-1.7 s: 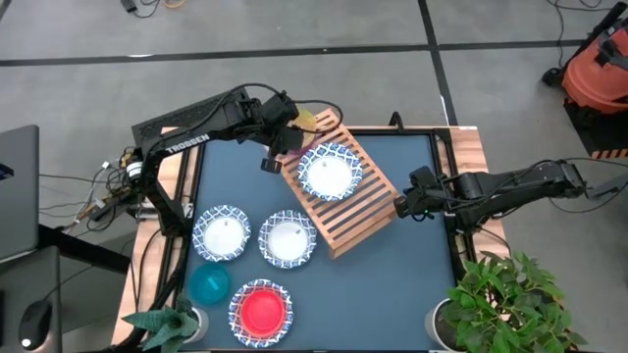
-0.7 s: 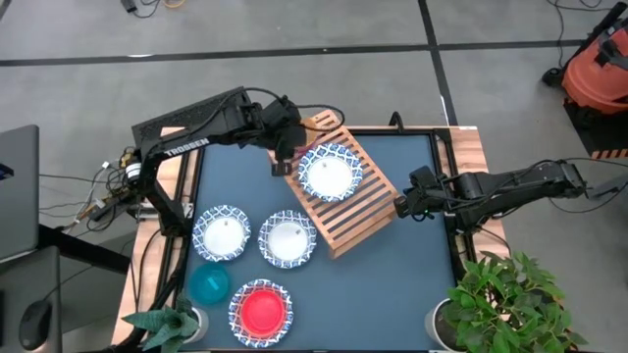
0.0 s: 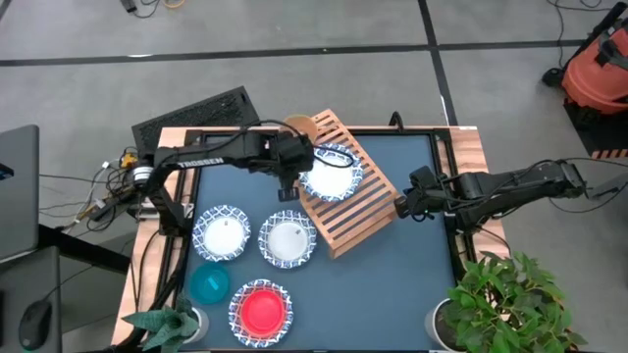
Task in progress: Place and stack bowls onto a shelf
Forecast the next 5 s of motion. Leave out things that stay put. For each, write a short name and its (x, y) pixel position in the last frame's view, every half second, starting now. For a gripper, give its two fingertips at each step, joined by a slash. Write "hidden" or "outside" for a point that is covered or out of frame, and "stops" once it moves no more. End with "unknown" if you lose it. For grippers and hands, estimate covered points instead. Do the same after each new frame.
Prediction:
blue patterned paper bowl: (330, 172) (336, 172) (343, 172) stops
robot's left gripper: (297, 170)/(297, 170) (312, 179)/(312, 180) (290, 209)/(290, 209) (252, 266)/(249, 276) (240, 282)/(233, 295) (234, 276)/(226, 287) (233, 273)/(224, 282) (233, 277)/(224, 285) (226, 280)/(224, 282) stops

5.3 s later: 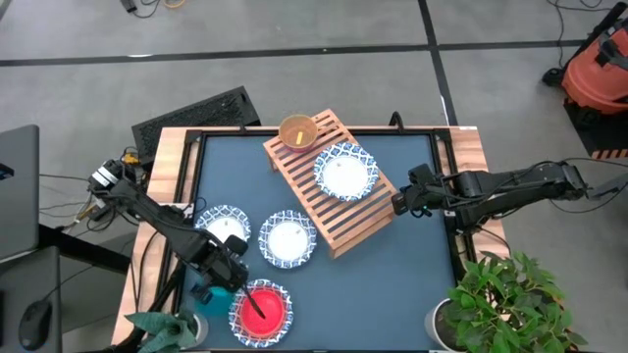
teal bowl: (214, 296) (234, 278) (276, 208) (289, 134) (295, 117) (293, 122) (294, 125) stops
robot's left gripper: (229, 278)/(229, 278) (242, 257)/(242, 257) (271, 191)/(271, 191) (271, 110)/(271, 110) (282, 114)/(282, 114) (277, 118)/(277, 118) (279, 118)/(280, 118) (284, 111)/(290, 113) (289, 107)/(289, 107) (290, 120)/(290, 120) (293, 107)/(293, 107)

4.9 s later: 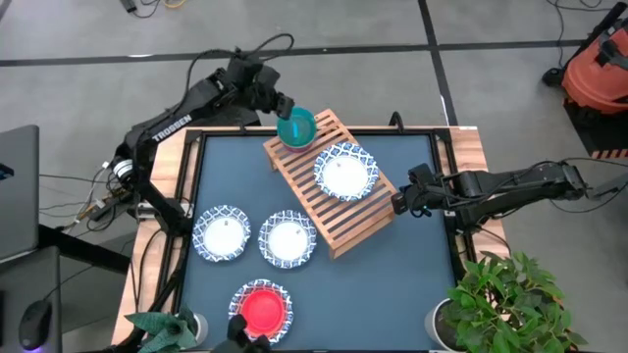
red bowl: (262, 312) (262, 312) (262, 312) (262, 312) (262, 312) (262, 312) (262, 313) (260, 317) (262, 291) (268, 245) (274, 199)
robot's left gripper: (294, 103)/(294, 103) (292, 116)/(292, 116) (301, 141)/(301, 141) (288, 226)/(287, 229) (258, 272)/(258, 284) (247, 288)/(248, 299) (250, 297)/(252, 308) (251, 300)/(253, 306) (252, 303)/(252, 303) (250, 289)/(250, 289) (256, 207)/(256, 207)

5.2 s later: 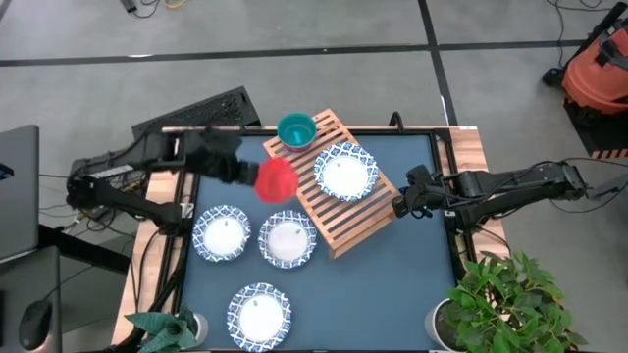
red bowl: (276, 180) (285, 155) (294, 129) (295, 124) (294, 125) stops
robot's left gripper: (258, 176)/(258, 176) (268, 119)/(268, 119) (280, 116)/(280, 116) (276, 114)/(276, 114) (277, 114)/(282, 115) (283, 103)/(286, 104) (292, 114)/(292, 114) (290, 119)/(290, 119) (292, 122)/(292, 122) (272, 161)/(273, 163) (256, 195)/(262, 208)

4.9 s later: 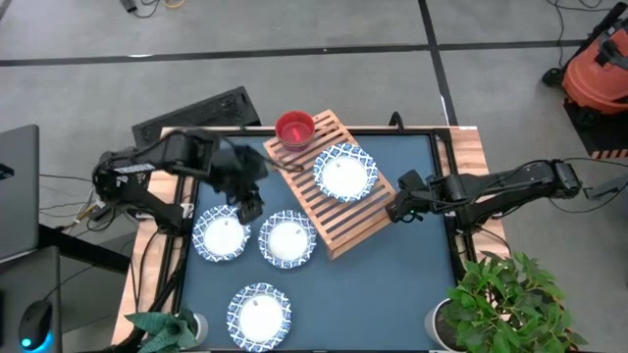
blue patterned paper bowl: (222, 233) (222, 233) (222, 233) (222, 233) (237, 216) (257, 194) (277, 172) (315, 160) (343, 163) stops
robot's left gripper: (260, 190)/(265, 202) (236, 219)/(244, 231) (234, 240)/(242, 250) (233, 248)/(241, 256) (242, 254)/(242, 254) (261, 244)/(261, 244) (272, 210)/(272, 210) (301, 185)/(301, 185) (320, 182)/(320, 182) stops
robot's right gripper: (398, 198)/(399, 198) (398, 198)/(399, 198) (398, 198)/(399, 198) (398, 198)/(399, 198) (398, 198)/(399, 198) (398, 198)/(399, 198) (398, 198)/(399, 198) (398, 198)/(399, 198) (396, 198)/(397, 198) (396, 198)/(397, 198) (414, 210)/(415, 210)

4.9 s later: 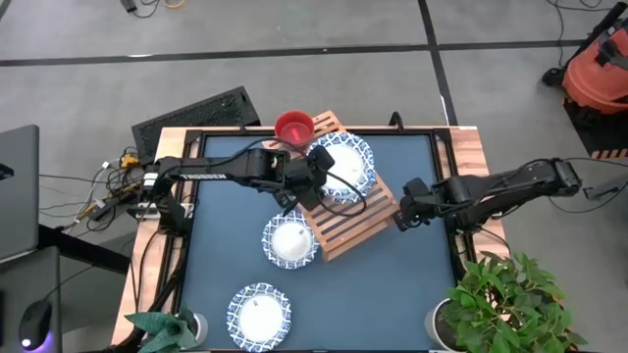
blue patterned paper bowl: (341, 165) (341, 167) (342, 169) (345, 173) (344, 175) stops
robot's left gripper: (318, 177)/(318, 177) (317, 181)/(317, 181) (319, 180)/(319, 180) (324, 180)/(324, 180) (325, 182)/(324, 183) (329, 179)/(320, 185) (328, 175)/(321, 185) (277, 203)/(276, 215) (254, 213)/(261, 223) (261, 224)/(268, 230) (268, 230)/(275, 235)
robot's right gripper: (406, 211)/(407, 211) (417, 210)/(418, 209) (415, 176)/(415, 176) (410, 179)/(410, 178) stops

